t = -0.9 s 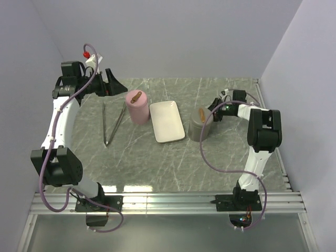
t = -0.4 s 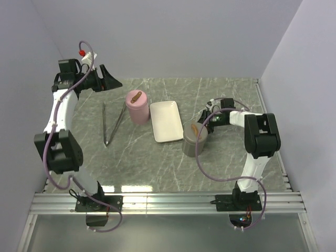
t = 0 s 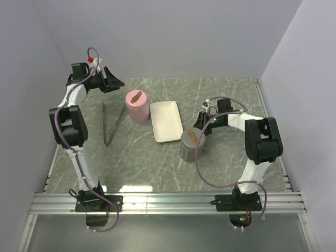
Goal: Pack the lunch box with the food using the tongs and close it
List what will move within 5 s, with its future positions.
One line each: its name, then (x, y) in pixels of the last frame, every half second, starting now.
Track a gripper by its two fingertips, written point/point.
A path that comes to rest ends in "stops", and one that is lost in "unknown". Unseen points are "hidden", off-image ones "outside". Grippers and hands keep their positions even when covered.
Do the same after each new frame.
pink lidded container with brown handle: (138, 107) (138, 107) (140, 117) (142, 133) (144, 143) (145, 146) (145, 146) (147, 147) (151, 147) stops
grey lidded container with brown handle: (192, 144) (191, 146) (191, 146) (191, 146) (189, 148) (188, 149) (188, 149) (187, 149) (181, 150) stops
robot's left gripper: (119, 88)/(124, 84) (133, 96)/(136, 92) (136, 110)/(139, 107) (138, 124)/(140, 122) (144, 134)/(146, 132) (138, 127)/(141, 126) (127, 133)/(129, 134) (132, 144)/(134, 145) (138, 144)/(140, 145) (139, 145)/(141, 146) (135, 137)/(138, 139)
robot's right gripper: (188, 133)/(191, 135) (191, 132)/(193, 133) (196, 128)/(199, 129) (198, 132)/(201, 133) (198, 139)/(201, 139) (197, 139)/(200, 140) (211, 142)/(214, 141) (201, 148)/(205, 147) (193, 148)/(197, 147) (189, 145)/(193, 145) (190, 144)/(193, 143)

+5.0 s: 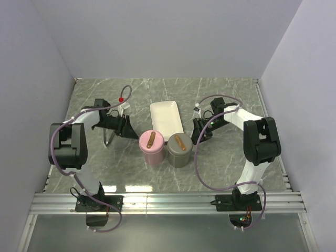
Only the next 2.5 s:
robot's left gripper: (135, 136)/(139, 138) (142, 132)/(146, 135) (143, 136)/(148, 139) (129, 121)/(138, 124) (106, 99)/(122, 102) (102, 120)/(119, 121)
robot's right gripper: (190, 144)/(194, 144) (193, 146)/(197, 146) (190, 150)/(194, 149) (194, 146)/(198, 145) (215, 118)/(226, 116) (220, 127)/(235, 124)

